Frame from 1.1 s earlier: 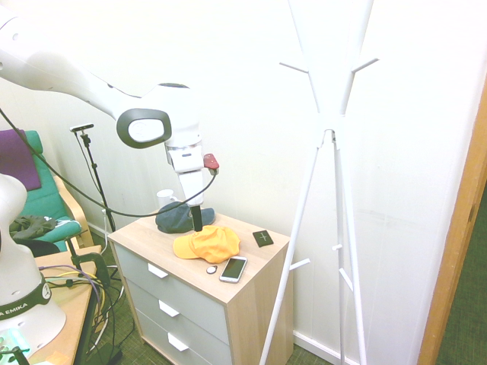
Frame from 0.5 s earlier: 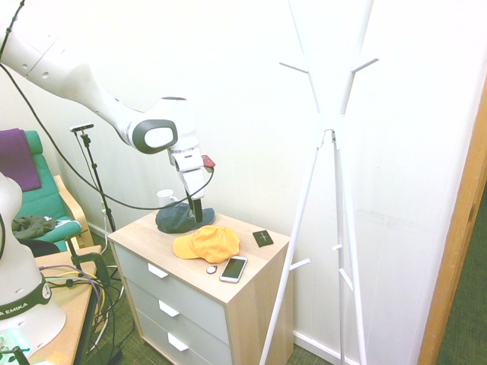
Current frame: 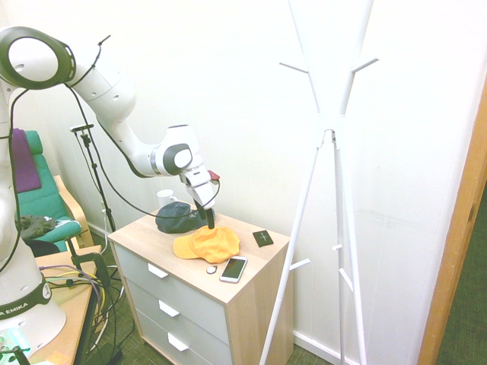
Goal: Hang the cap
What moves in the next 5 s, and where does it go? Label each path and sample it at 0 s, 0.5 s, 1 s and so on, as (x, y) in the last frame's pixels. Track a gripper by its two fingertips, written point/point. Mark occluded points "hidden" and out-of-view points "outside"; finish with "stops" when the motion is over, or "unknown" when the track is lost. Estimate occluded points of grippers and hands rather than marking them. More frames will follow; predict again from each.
yellow baseball cap: (208, 243) (209, 244) (210, 245) (211, 246) (212, 246) (212, 240) (212, 225) (221, 197) (226, 157) (234, 111) (247, 77)
gripper: (211, 224)/(204, 216) (220, 229)/(211, 222) (225, 234)/(216, 228) (226, 234)/(219, 229) (223, 234)/(220, 232) (219, 231)/(219, 231) (210, 208)/(210, 207) (217, 177)/(217, 177) (221, 134)/(221, 134) (223, 88)/(223, 88) (233, 41)/(233, 42)

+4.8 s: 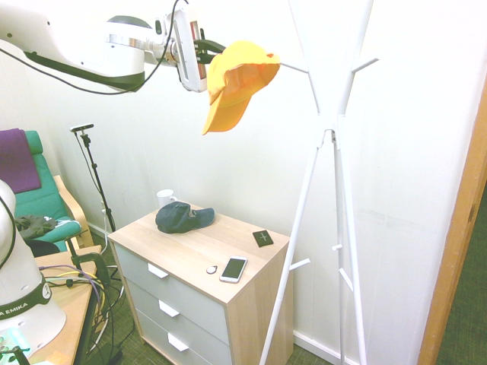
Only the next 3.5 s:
yellow baseball cap: (237, 81) (259, 76) (270, 95) (277, 105) (281, 110) (283, 113) stops
gripper: (226, 54)/(226, 55) (253, 49)/(253, 50) (261, 80)/(261, 80) (261, 82)/(261, 83) (262, 77)/(262, 91) (262, 69)/(262, 98) (254, 89)/(250, 114) (230, 116)/(220, 122)

